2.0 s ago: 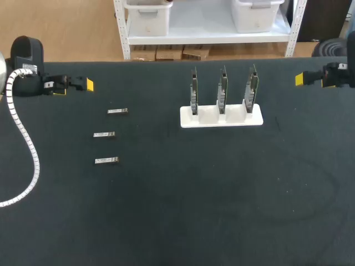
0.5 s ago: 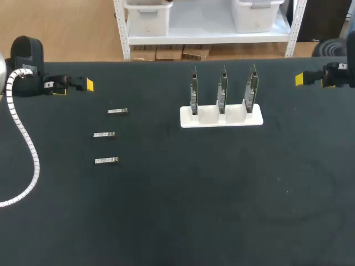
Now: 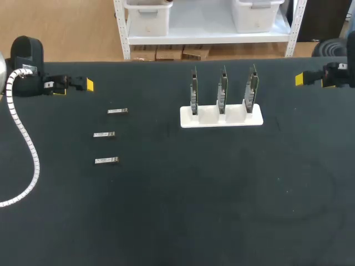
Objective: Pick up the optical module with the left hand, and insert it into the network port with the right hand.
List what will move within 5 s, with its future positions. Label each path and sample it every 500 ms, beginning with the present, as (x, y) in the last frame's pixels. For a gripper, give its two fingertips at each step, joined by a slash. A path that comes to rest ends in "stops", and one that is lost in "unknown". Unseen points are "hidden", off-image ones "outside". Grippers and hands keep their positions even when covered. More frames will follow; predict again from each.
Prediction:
robot's left gripper: (65, 91)/(90, 88) (65, 79)/(90, 88) (71, 71)/(92, 89) (75, 70)/(96, 88) (84, 69)/(94, 97) (94, 75)/(100, 102) (100, 84)/(102, 112) (103, 77)/(105, 104) (101, 83)/(102, 109) (106, 91)/(107, 116) (108, 96)/(109, 121)

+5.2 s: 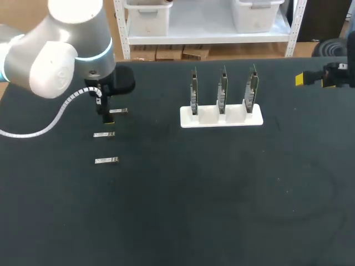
silver optical module: (118, 111) (118, 111) (118, 111) (118, 111) (118, 111) (118, 111) (118, 111) (118, 111) (118, 111) (118, 112) (121, 100)
robot's left gripper: (109, 96)/(110, 121) (110, 99)/(111, 123) (110, 99)/(111, 122) (109, 102)/(110, 124) (109, 102)/(110, 124) (110, 102)/(111, 123) (107, 104)/(109, 125) (108, 103)/(110, 125) (110, 105)/(112, 124) (110, 112)/(110, 116) (113, 103)/(114, 105)

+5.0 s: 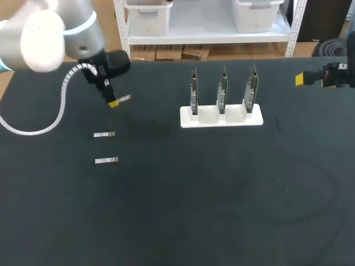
silver optical module: (121, 100) (113, 70) (118, 66) (139, 57) (158, 50) (173, 49) (180, 49) (187, 48) (191, 50) (194, 52) (196, 52)
robot's left gripper: (113, 103)/(114, 105) (106, 75)/(107, 77) (114, 71)/(115, 73) (139, 60)/(141, 62) (150, 57)/(151, 59) (167, 56)/(168, 58) (179, 60)/(180, 62) (184, 57)/(185, 59) (187, 57)/(188, 59) (192, 60)/(192, 62) (194, 61)/(195, 63)

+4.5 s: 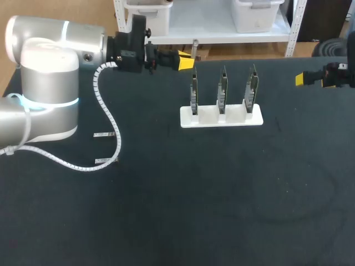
robot's right gripper: (298, 82)/(323, 84) (298, 82)/(323, 84) (298, 82)/(323, 84) (298, 82)/(323, 84) (298, 82)/(323, 84) (298, 82)/(323, 84) (298, 82)/(323, 84) (298, 82)/(322, 83) (284, 64)/(304, 52) (268, 61)/(283, 53) (269, 60)/(280, 49)

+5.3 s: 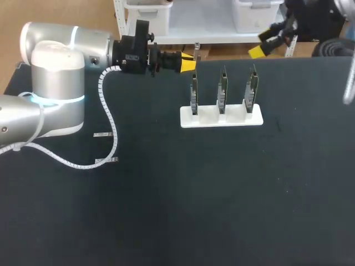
robot's right gripper: (251, 54)/(259, 39) (235, 47)/(237, 34) (235, 48)/(237, 37) (224, 57)/(224, 43) (218, 57)/(215, 42) (211, 54)/(206, 39) (204, 54)/(198, 40) (199, 53)/(194, 39) (197, 53)/(192, 39) (197, 53)/(192, 41) (195, 47)/(194, 45)

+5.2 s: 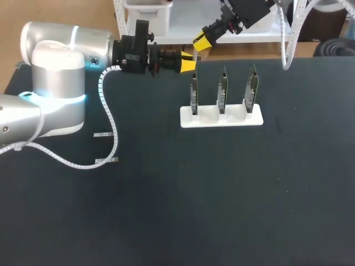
silver optical module: (196, 54) (196, 54) (196, 54) (197, 55) (197, 55) (197, 55) (197, 55) (197, 57) (197, 60) (197, 64) (197, 67)
robot's left gripper: (194, 61)/(194, 64) (194, 55)/(195, 71) (188, 51)/(189, 69) (178, 51)/(180, 72) (172, 54)/(175, 75) (173, 61)/(176, 82) stops
robot's right gripper: (195, 47)/(195, 45) (196, 47)/(195, 45) (197, 48)/(196, 46) (197, 48)/(196, 46) (198, 49)/(197, 46) (197, 49)/(196, 47) (197, 49)/(196, 47) (197, 50)/(197, 47) (196, 53)/(195, 51) (194, 58)/(193, 56) (196, 61)/(195, 58)

